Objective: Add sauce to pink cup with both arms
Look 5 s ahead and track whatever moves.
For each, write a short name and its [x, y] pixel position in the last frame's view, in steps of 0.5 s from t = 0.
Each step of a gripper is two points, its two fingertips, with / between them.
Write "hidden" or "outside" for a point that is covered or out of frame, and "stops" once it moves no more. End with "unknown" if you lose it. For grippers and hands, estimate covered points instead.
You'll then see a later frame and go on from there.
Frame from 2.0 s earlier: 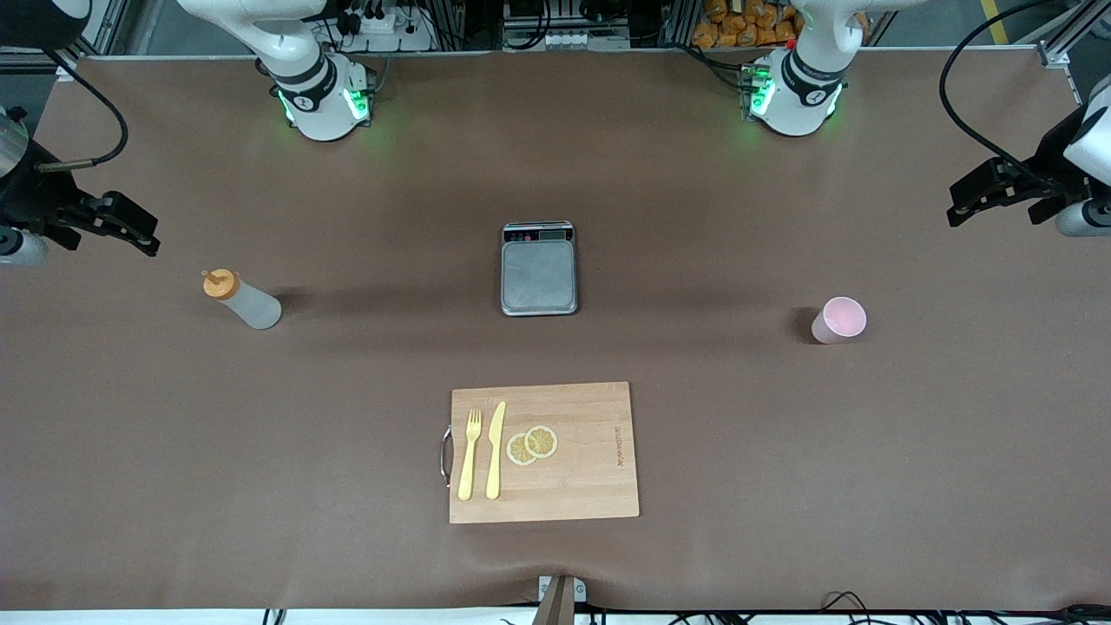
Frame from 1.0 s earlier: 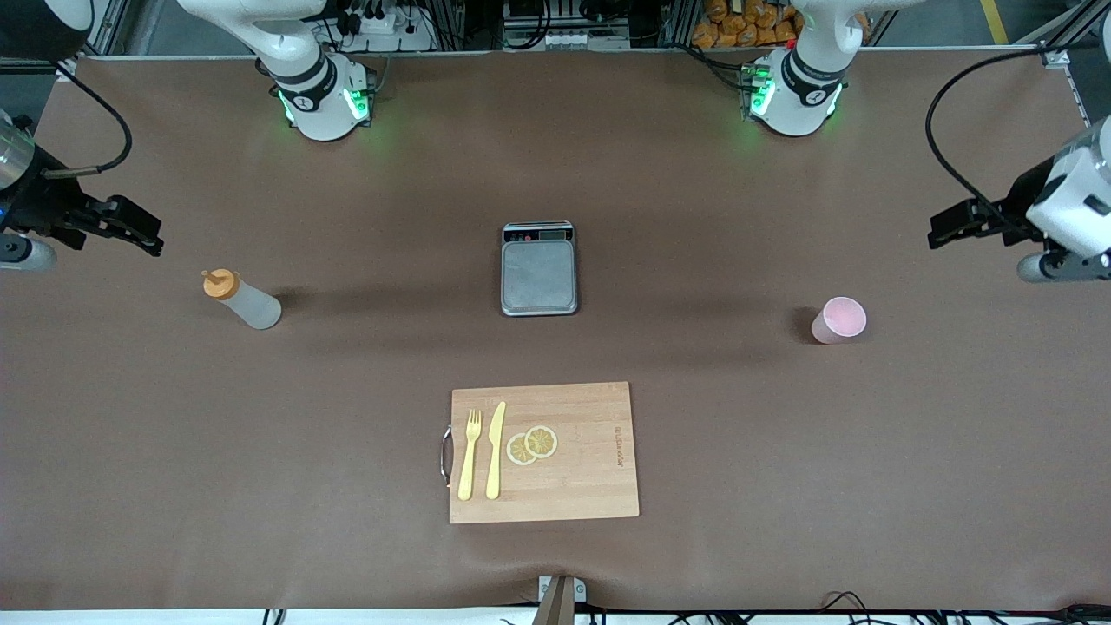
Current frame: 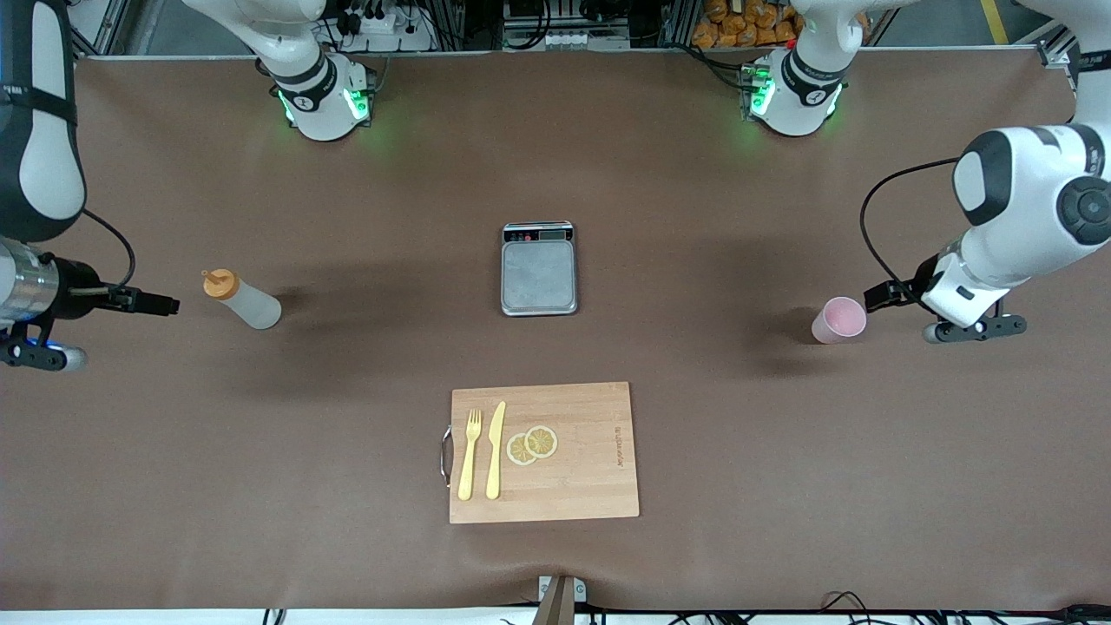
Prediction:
pink cup: [838, 321] [838, 321] [838, 321] [838, 321] [837, 322] [832, 323] [819, 319] [769, 302] [699, 281] [618, 259] [577, 261]
robot's left gripper: [870, 308]/[921, 303] [855, 314]/[901, 307] [847, 315]/[889, 309] [847, 318]/[871, 314] [851, 320]/[853, 320] [851, 325]/[852, 325] [839, 320]/[840, 320] [807, 308]/[809, 308] [714, 273]/[716, 272] [640, 252]/[641, 251] [596, 254]/[598, 254]
robot's right gripper: [121, 296]/[174, 307] [136, 316]/[177, 332] [185, 305]/[214, 327] [223, 286]/[244, 314] [239, 283]/[257, 310] [246, 286]/[259, 306] [244, 291]/[255, 306] [239, 295]/[251, 311] [238, 290]/[252, 307] stops

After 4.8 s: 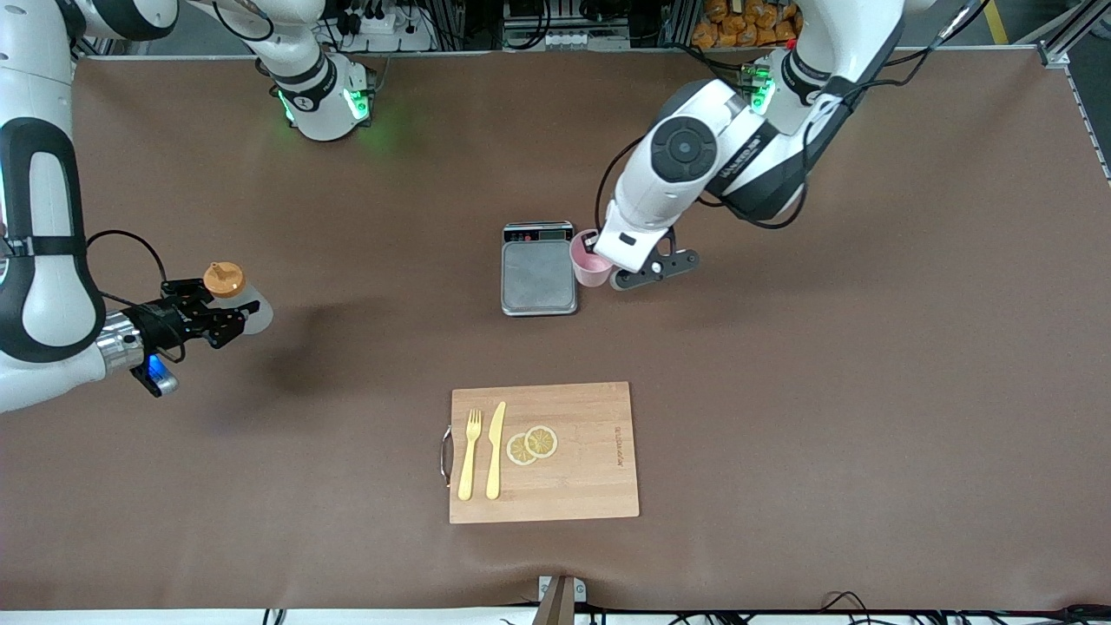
sauce bottle with orange cap: [241, 300] [253, 297] [270, 294] [290, 294] [316, 294] [352, 291] [387, 286] [422, 282] [444, 279] stops
pink cup: [592, 259] [558, 263] [535, 269] [530, 275] stops
robot's left gripper: [610, 251]/[612, 250] [578, 261]/[579, 261] [550, 258]/[551, 257] [546, 266]/[548, 265] [540, 271]/[566, 263] [572, 266]/[620, 247] [691, 294]/[746, 274] [813, 294]/[877, 279] [893, 268]/[964, 256] [956, 259]/[1031, 255] [977, 242]/[1052, 240]
robot's right gripper: [239, 286]/[257, 303] [252, 287]/[271, 304] [263, 281]/[282, 299] [289, 279]/[308, 299] [312, 282]/[330, 303] [355, 281]/[371, 303] [393, 274]/[407, 297] [425, 266]/[437, 290] [444, 267]/[454, 290] [441, 269]/[451, 292] [436, 264]/[446, 286]

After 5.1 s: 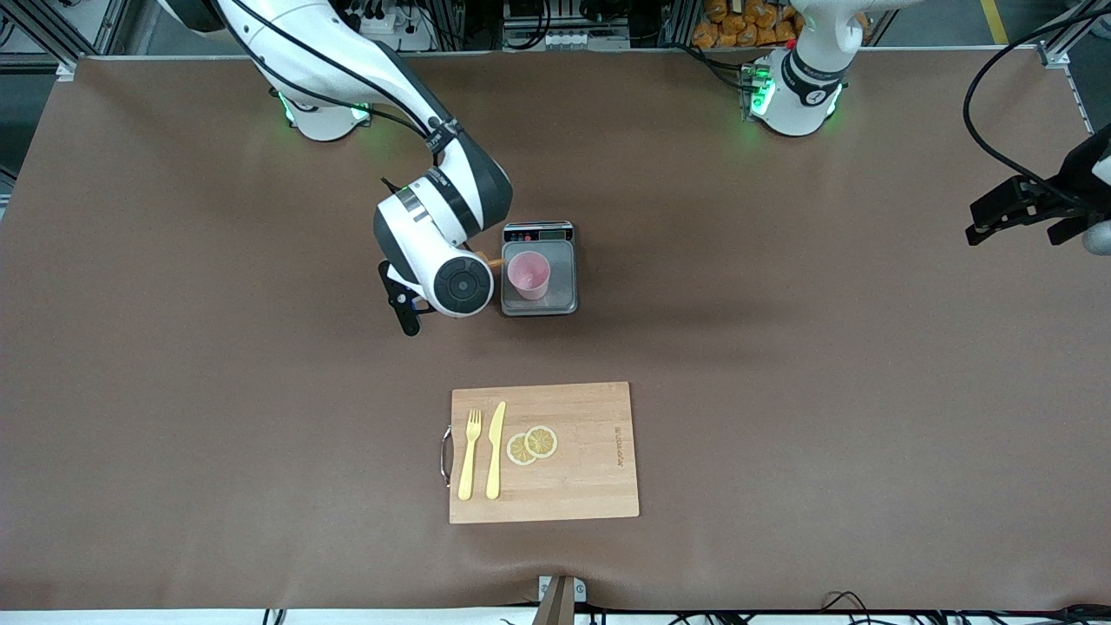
sauce bottle with orange cap: [453, 276] [463, 274] [474, 273] [468, 275] [454, 277] [415, 282] [354, 289] [270, 296] [218, 304] [204, 311] [217, 308]
robot's left gripper: [971, 239]/[1046, 238] [959, 236]/[1033, 236] [954, 233]/[1027, 234] [955, 232]/[1028, 232] [953, 232]/[1025, 232] [951, 232]/[1023, 233] [938, 231]/[1010, 233] [921, 231]/[992, 234] [925, 228]/[996, 228] [939, 226]/[1010, 222] [939, 228]/[1008, 221]
robot's right gripper: [436, 263]/[446, 286] [440, 260]/[449, 283] [435, 261]/[443, 283] [438, 262]/[446, 284] [446, 260]/[457, 287] [419, 262]/[438, 289] [344, 266]/[369, 289] [238, 275]/[262, 292] [194, 289]/[215, 301] [189, 293]/[207, 305] [204, 292]/[221, 303]

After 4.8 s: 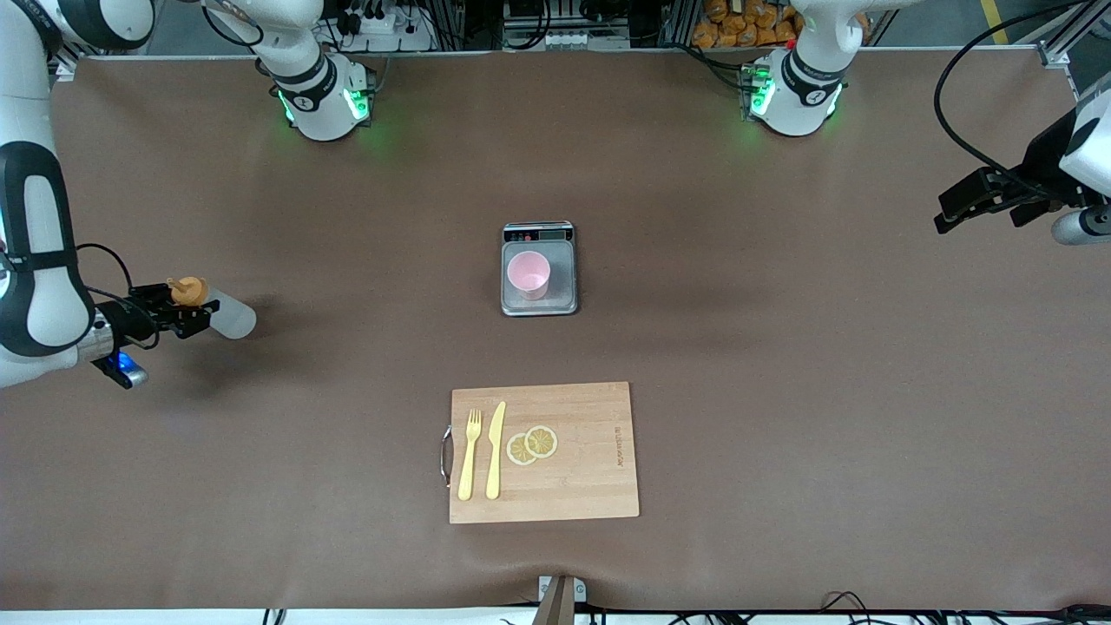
robot's right gripper: [202, 292]/[218, 303] [196, 290]/[224, 309] [181, 310]/[216, 333] [167, 307]/[214, 323] [136, 276]/[196, 285] [65, 245]/[134, 250] [38, 201]/[114, 207] [34, 205]/[112, 212] stops

